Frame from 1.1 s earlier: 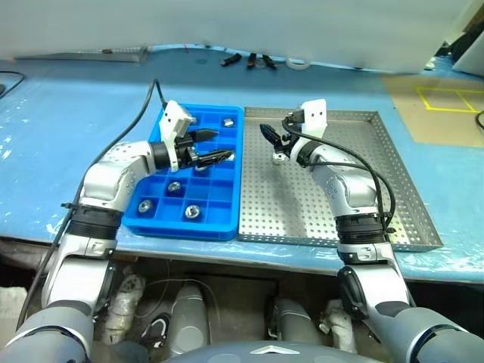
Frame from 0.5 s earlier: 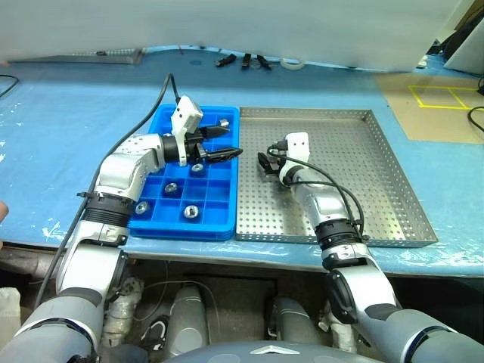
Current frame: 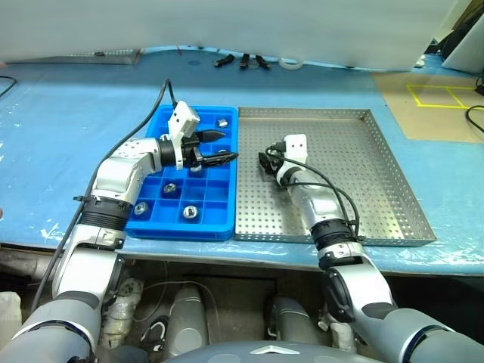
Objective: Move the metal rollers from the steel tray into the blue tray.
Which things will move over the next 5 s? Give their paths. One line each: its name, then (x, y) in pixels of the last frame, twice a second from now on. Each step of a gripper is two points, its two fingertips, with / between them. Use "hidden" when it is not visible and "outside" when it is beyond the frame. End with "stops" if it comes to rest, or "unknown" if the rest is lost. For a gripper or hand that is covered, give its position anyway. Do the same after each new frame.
shiny metal roller: (270, 163) (262, 138) (226, 153) (224, 172) (228, 188) (227, 189) (227, 189) (222, 191) (218, 192) stops
left gripper: (238, 155)/(226, 135) (225, 157)/(212, 138) (198, 175)/(181, 157) (191, 179)/(173, 161) (193, 174)/(176, 156) (212, 163)/(195, 146) (230, 152)/(214, 137) (245, 148)/(231, 132) (250, 151)/(236, 136) (247, 149)/(233, 133) (247, 148)/(233, 132)
right gripper: (259, 154)/(272, 152) (251, 137)/(265, 134) (216, 158)/(227, 149) (215, 178)/(225, 166) (225, 192)/(235, 176) (249, 170)/(264, 157) (274, 148)/(293, 138) (301, 142)/(325, 136) (300, 150)/(323, 146) (294, 148)/(317, 142) (295, 147)/(318, 141)

